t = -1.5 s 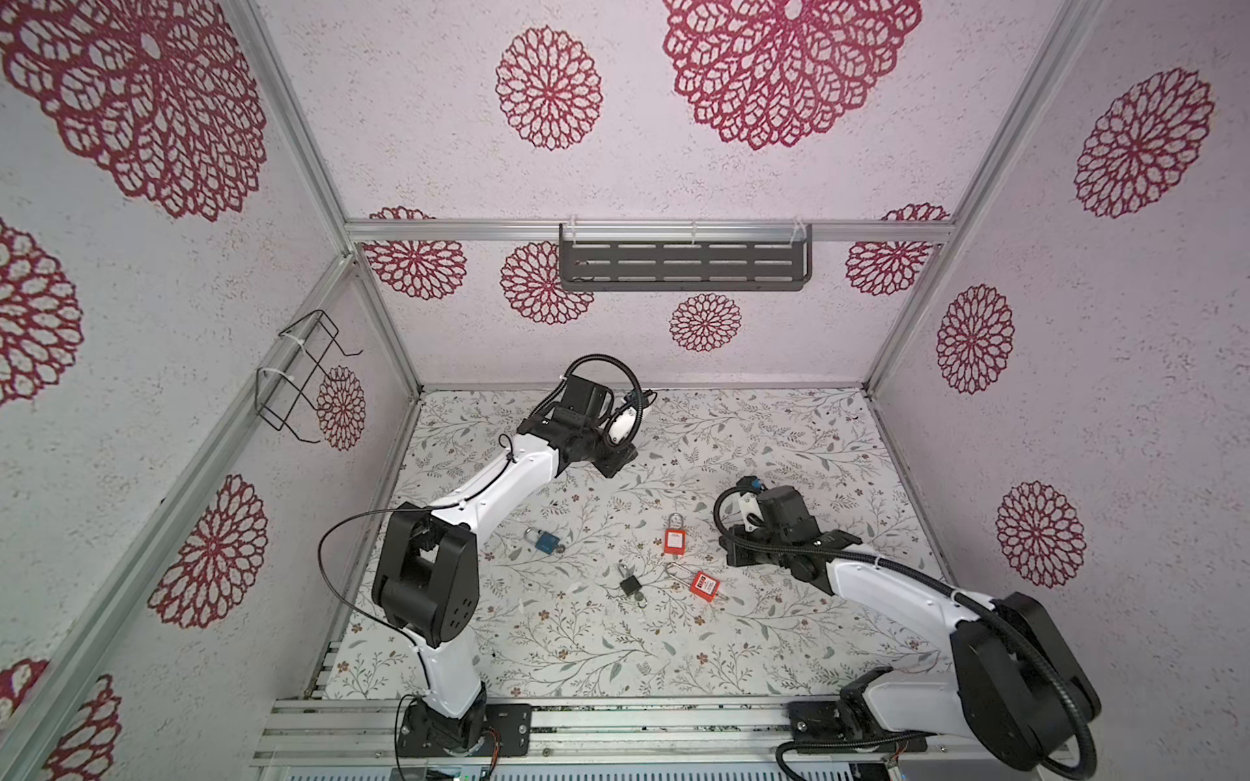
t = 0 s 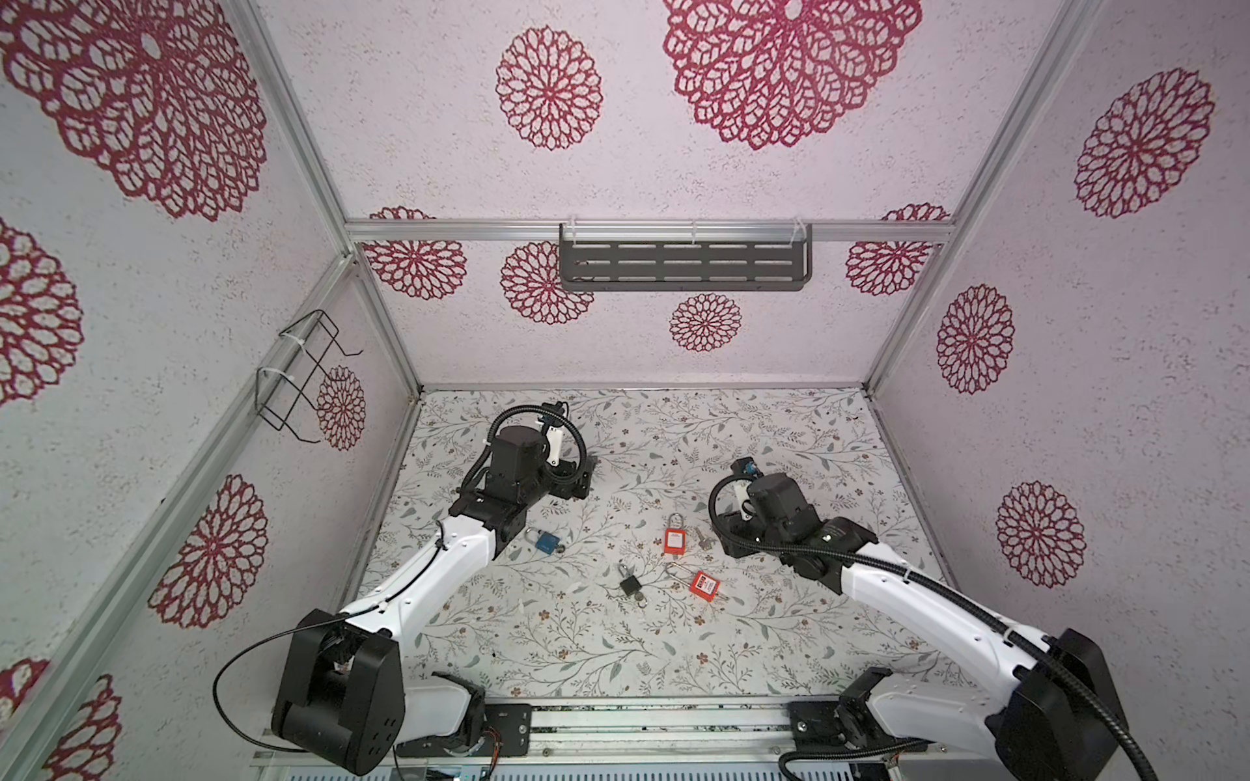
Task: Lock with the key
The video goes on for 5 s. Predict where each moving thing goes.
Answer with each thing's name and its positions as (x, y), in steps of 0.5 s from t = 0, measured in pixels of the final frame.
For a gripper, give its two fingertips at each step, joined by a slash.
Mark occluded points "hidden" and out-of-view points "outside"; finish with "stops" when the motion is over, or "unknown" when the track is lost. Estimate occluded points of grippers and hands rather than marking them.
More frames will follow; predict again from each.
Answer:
red padlock: (701, 584) (701, 584) (701, 584) hidden hidden hidden hidden hidden hidden (678, 513) (678, 511)
robot's left gripper: (548, 447)/(593, 460) (544, 439)/(588, 439) (540, 452)/(585, 451) (544, 460)/(588, 460) (547, 460)/(591, 460) (551, 458)/(594, 458) (552, 462)/(595, 461) (560, 446)/(595, 449) (586, 462)/(609, 469) (621, 476)/(634, 484) (636, 485)/(646, 491)
robot's right gripper: (714, 526)/(739, 520) (697, 590)/(728, 568) (694, 600)/(723, 576) (695, 594)/(722, 574) (694, 602)/(717, 584) (696, 600)/(714, 585) (696, 597)/(709, 586) (688, 587)/(701, 574) (688, 547)/(699, 529) (683, 529)/(693, 511) (681, 526)/(691, 506)

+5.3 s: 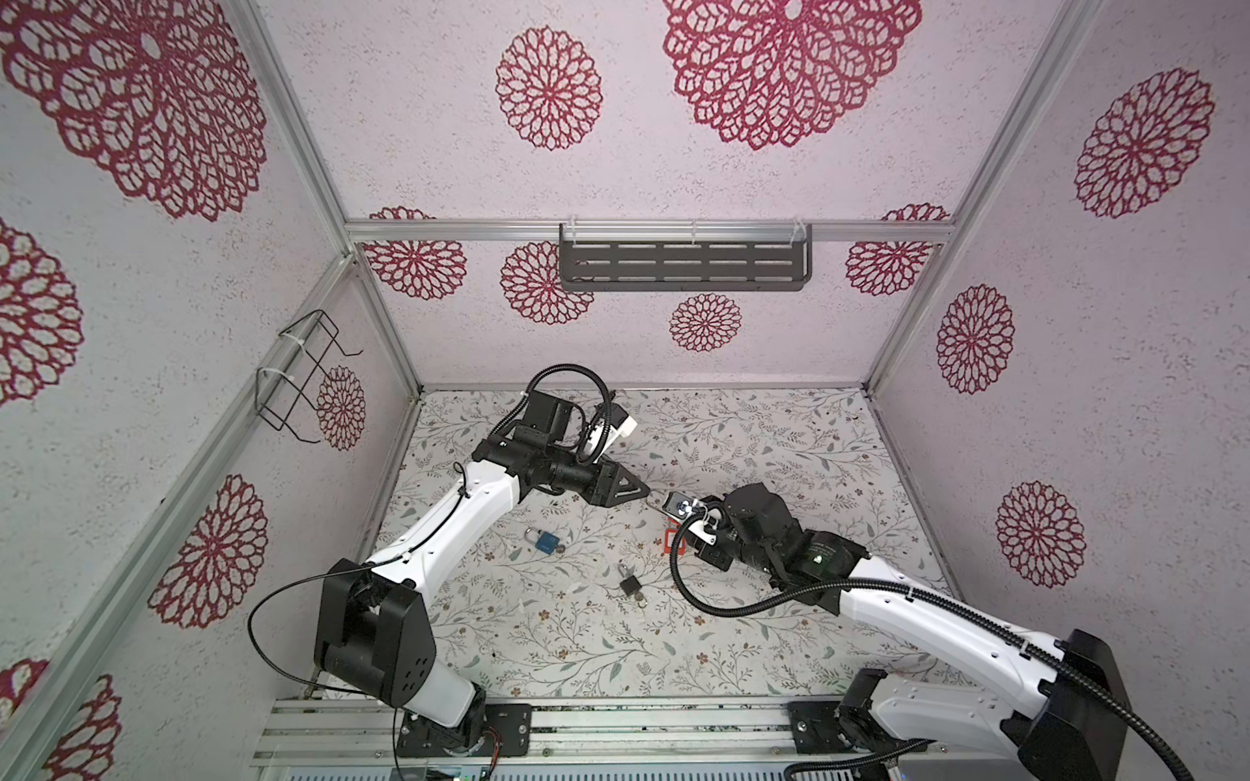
robot's left gripper: (639, 486)/(648, 493) (650, 489)/(656, 494) (650, 494)/(657, 499) (620, 463)/(634, 492) (637, 457)/(639, 489) (649, 476)/(647, 503) (658, 491)/(655, 510) (662, 502)/(659, 514) stops

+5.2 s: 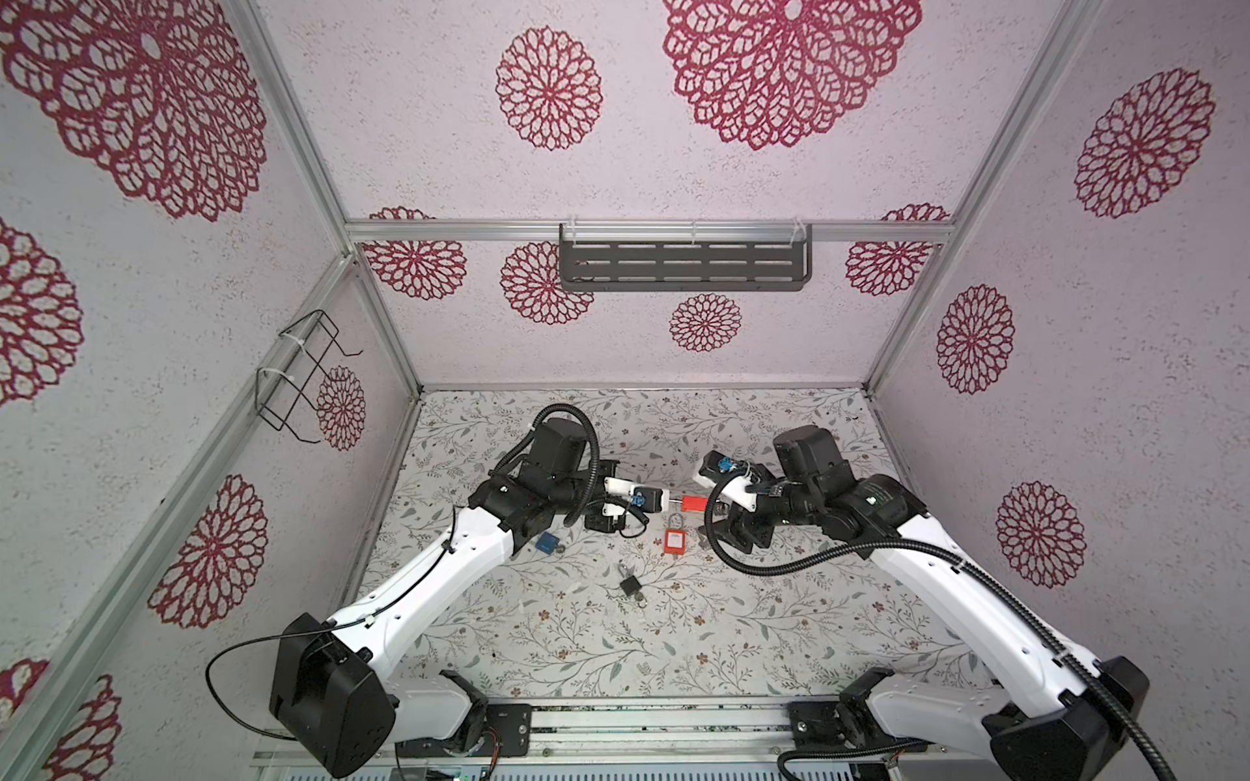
robot's right gripper: (702, 529)/(716, 489) (700, 517)/(712, 482) (695, 518)/(702, 494) (694, 520)/(697, 506) (694, 526)/(696, 515) (689, 533)/(691, 522) (689, 529)/(691, 518) (689, 526)/(691, 515) (689, 519)/(691, 507) (687, 517)/(689, 505) (690, 507)/(696, 476)

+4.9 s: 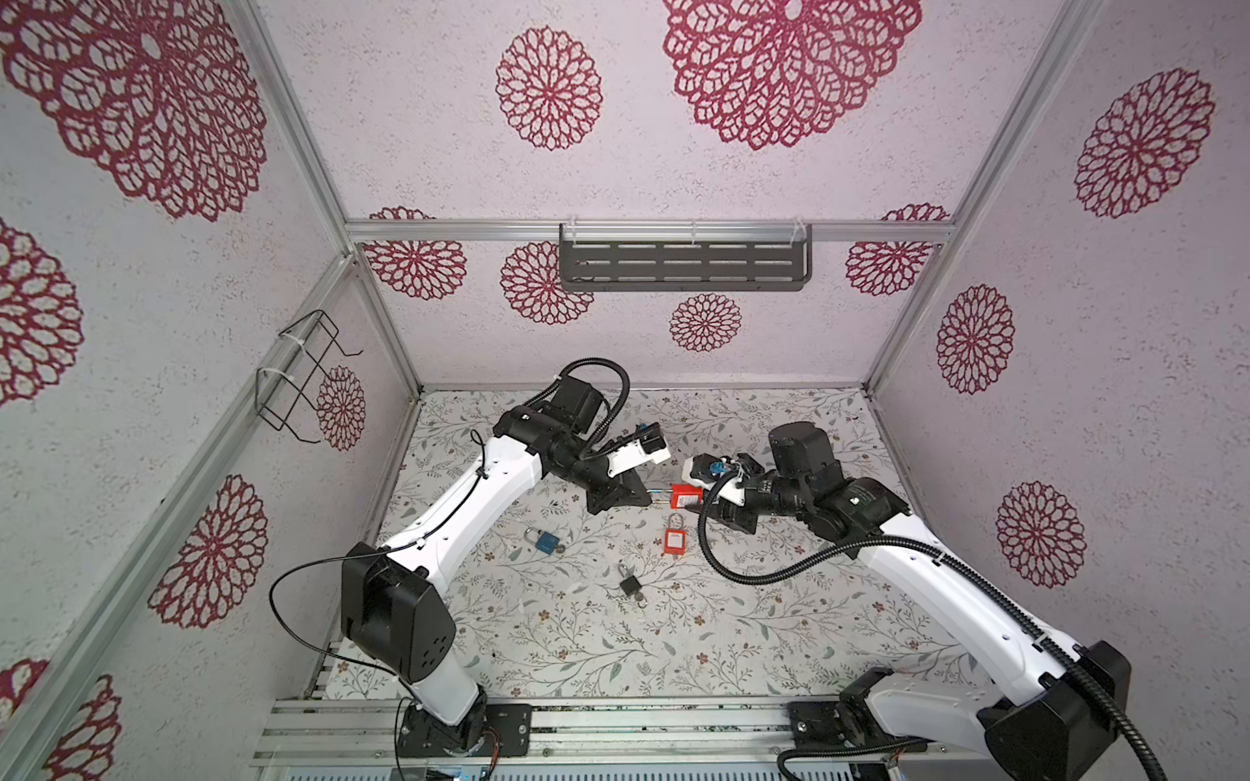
robot's right gripper: (688, 507)/(694, 478) (686, 507)/(690, 479) (682, 513)/(684, 489) (688, 522)/(693, 495) (687, 513)/(691, 493) (686, 514)/(687, 503) (686, 511)/(687, 500) (686, 509)/(688, 494) (705, 516)/(716, 483) (711, 512)/(717, 494) (705, 508)/(707, 501)

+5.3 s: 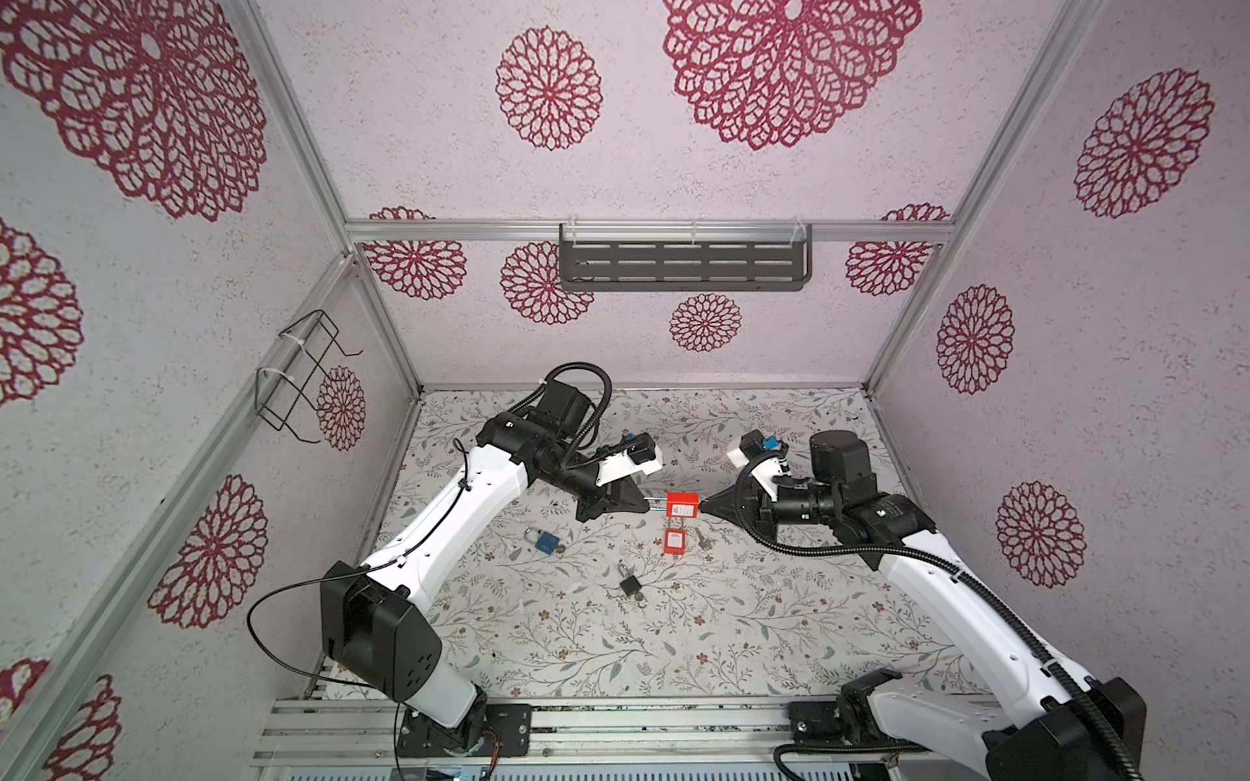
robot's right gripper: (705, 506)/(706, 503) (707, 510)/(707, 509) (709, 511)/(709, 510) (709, 513)/(709, 512) (713, 514)/(714, 512) (715, 520)/(715, 519) stops

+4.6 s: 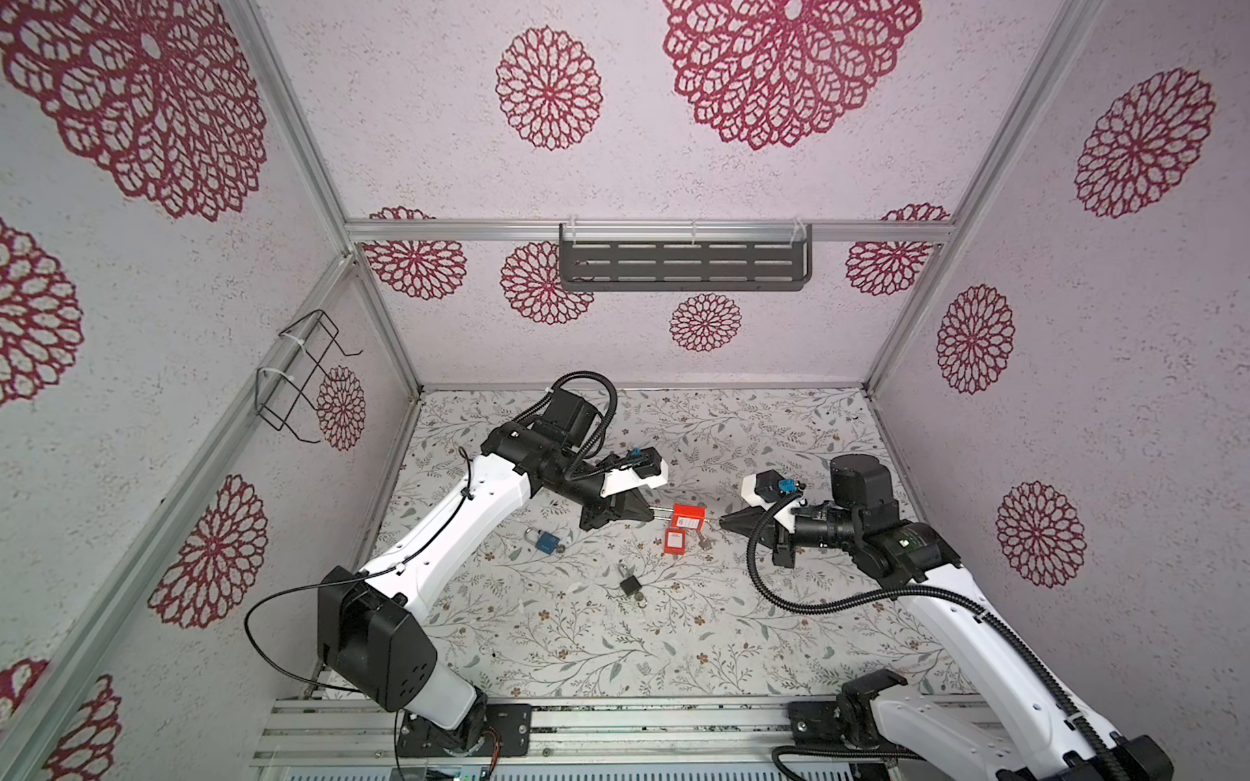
red padlock: (685, 515) (666, 512) (660, 515) (644, 512) (623, 532) (616, 551) (616, 552) (619, 543) stops
small key: (717, 521) (725, 517) (732, 523) (742, 514) (734, 521) (725, 533) (716, 540) stops
robot's left gripper: (650, 514)/(649, 517) (634, 512)/(634, 515) (627, 515)/(627, 517) (617, 510)/(616, 511) (596, 523)/(596, 525) (590, 547)/(590, 549) (594, 542)/(594, 544) (597, 532)/(597, 539) (598, 520)/(599, 530) (600, 508)/(606, 537) (594, 502)/(607, 533)
robot's right gripper: (723, 522)/(723, 521) (729, 520)/(730, 519) (738, 524)/(738, 523) (747, 515)/(747, 514) (741, 524)/(741, 524) (730, 538)/(730, 538) (722, 545)/(723, 544) stops

